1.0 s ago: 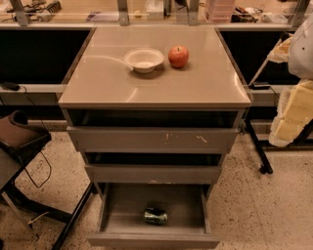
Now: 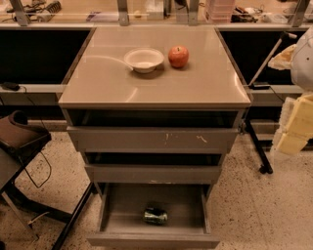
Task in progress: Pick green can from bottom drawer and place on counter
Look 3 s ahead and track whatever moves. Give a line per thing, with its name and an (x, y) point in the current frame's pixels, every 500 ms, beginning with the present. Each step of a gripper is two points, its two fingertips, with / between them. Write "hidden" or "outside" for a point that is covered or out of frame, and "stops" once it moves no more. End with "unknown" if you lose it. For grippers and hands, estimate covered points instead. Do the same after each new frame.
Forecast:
robot gripper: (276, 158)/(268, 65) (279, 179)/(271, 75) (282, 186)/(272, 78) (283, 197)/(271, 84) (284, 205)/(272, 87) (286, 218)/(273, 92) (289, 235)/(274, 100)

